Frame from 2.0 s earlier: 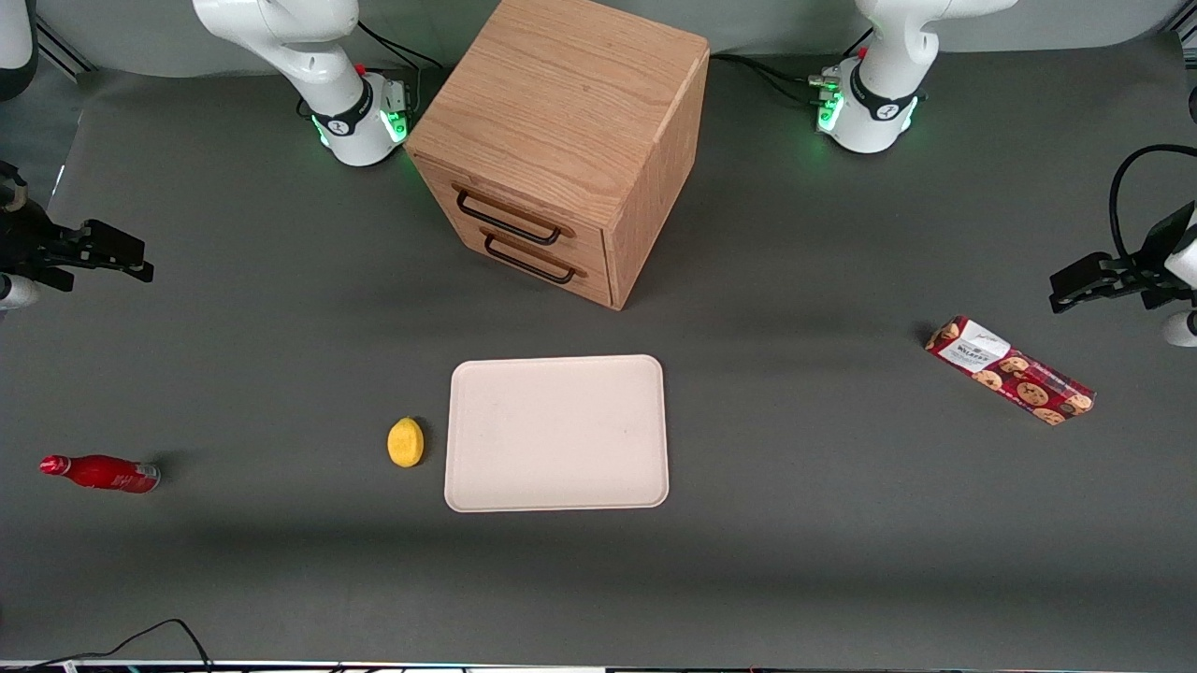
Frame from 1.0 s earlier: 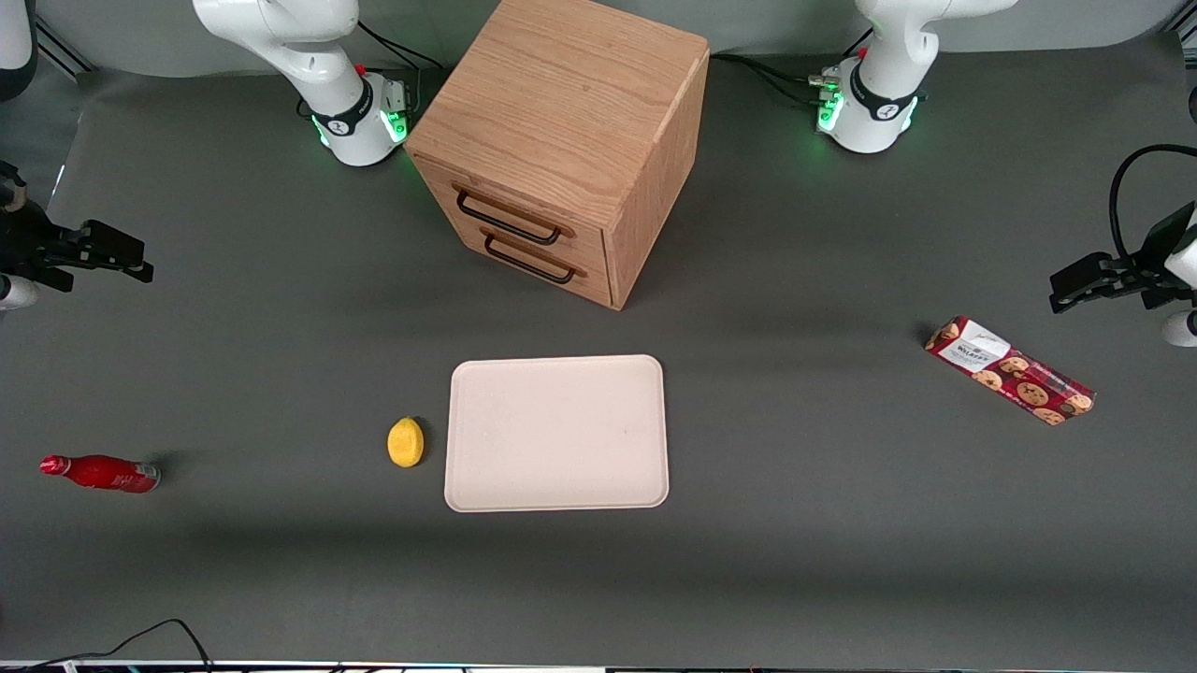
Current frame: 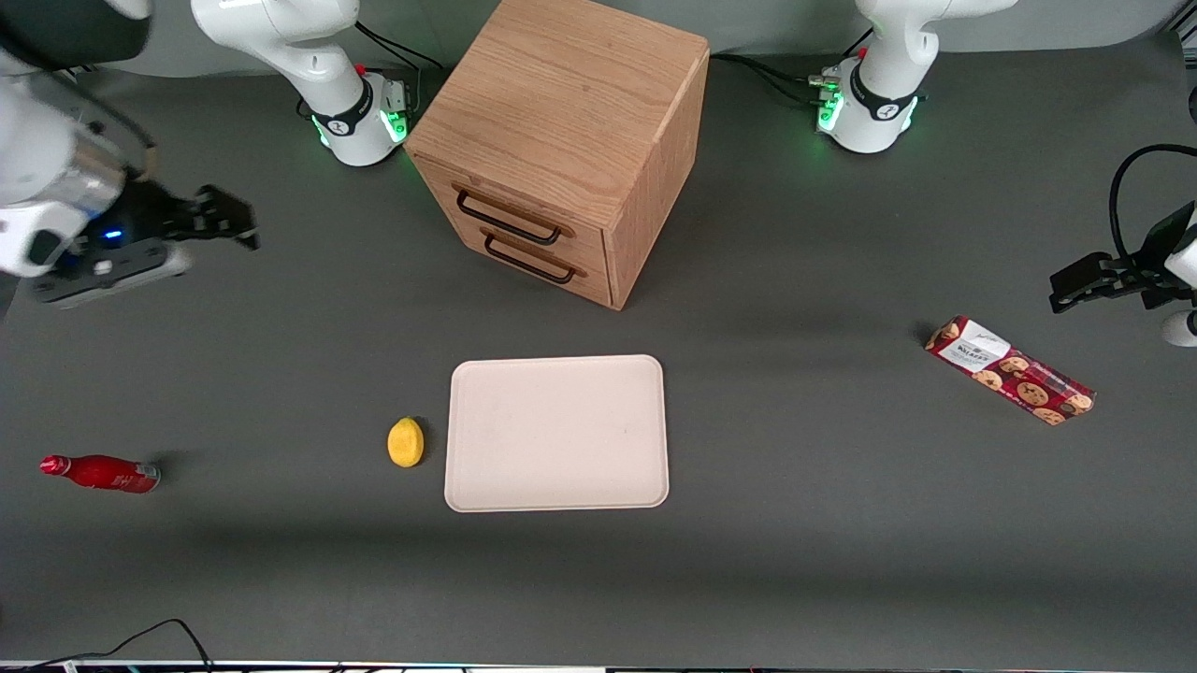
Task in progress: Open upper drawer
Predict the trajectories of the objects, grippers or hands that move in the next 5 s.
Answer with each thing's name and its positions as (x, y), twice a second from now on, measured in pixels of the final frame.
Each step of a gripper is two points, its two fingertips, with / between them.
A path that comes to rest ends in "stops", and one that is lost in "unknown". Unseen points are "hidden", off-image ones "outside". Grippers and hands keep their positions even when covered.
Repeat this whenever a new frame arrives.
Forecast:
gripper: (196, 265)/(266, 240) (339, 232)/(398, 190) (406, 228)/(458, 182) (442, 241)/(487, 195) (447, 251)/(489, 205) (460, 259)/(498, 213) (475, 261)/(512, 217) (482, 262)/(517, 219) (479, 265)/(514, 223) (479, 266)/(514, 225) (471, 276)/(505, 235)

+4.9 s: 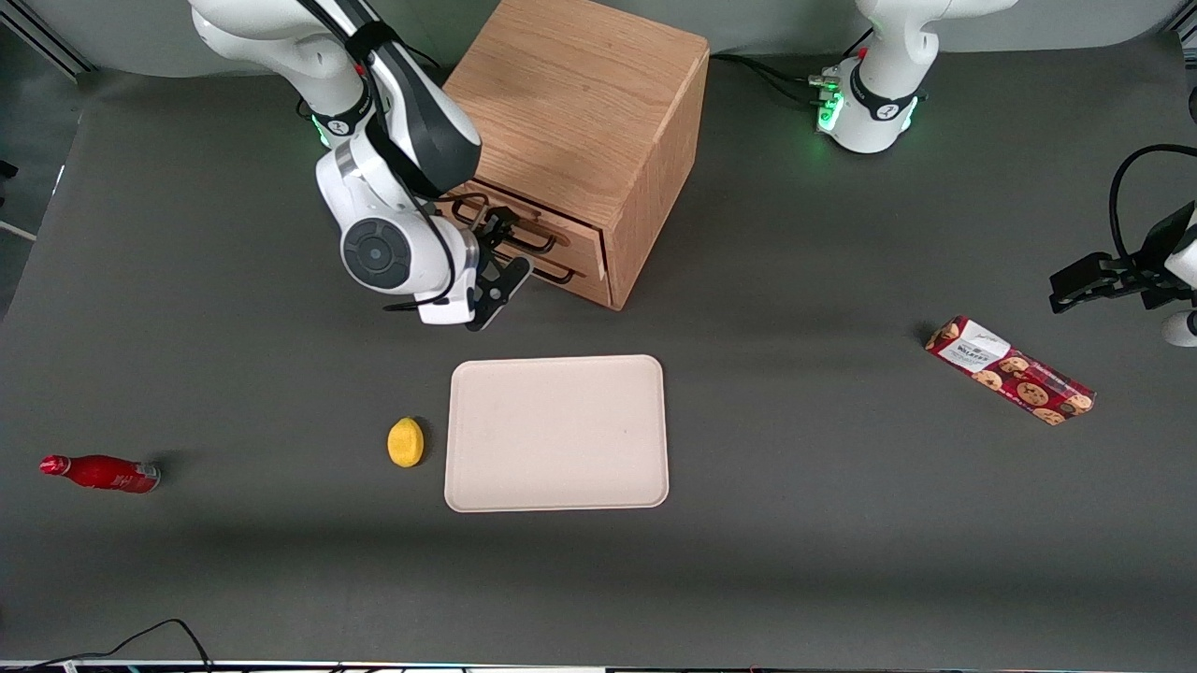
wooden upper drawer with black handle: (546, 159) (539, 171) (533, 183) (526, 195) (518, 207) (513, 216) (507, 226) (500, 236) (494, 246) (491, 253) (488, 257)
gripper: (474, 273)/(508, 232) (464, 288)/(499, 247) (460, 304)/(493, 262) (456, 320)/(489, 278) (450, 334)/(482, 290) (440, 343)/(471, 298) (434, 357)/(463, 311) (426, 370)/(455, 324) (418, 379)/(446, 332) (412, 386)/(440, 339) (410, 386)/(437, 340)

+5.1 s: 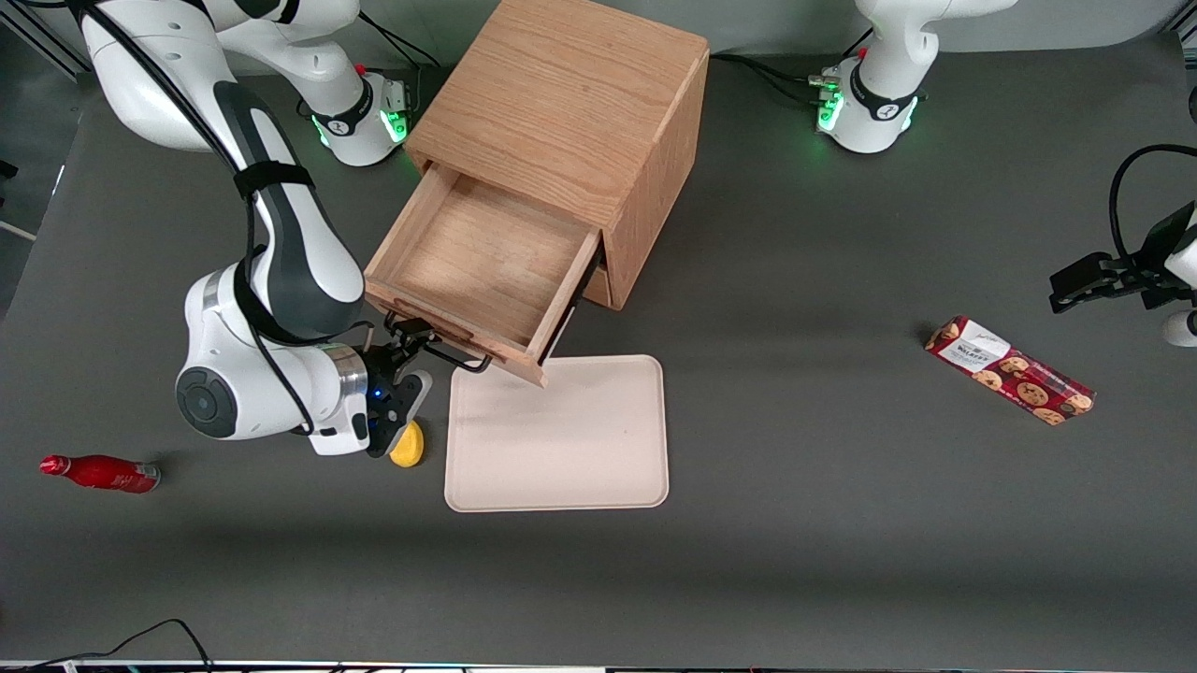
gripper: (409, 387)/(436, 340) (409, 392)/(436, 345) (411, 397)/(437, 350) (411, 403)/(438, 356) (403, 406)/(429, 360) (401, 407)/(426, 360) (392, 406)/(419, 354) (330, 366)/(373, 314) (206, 313)/(273, 279) (146, 272)/(219, 254) (122, 255)/(192, 243)

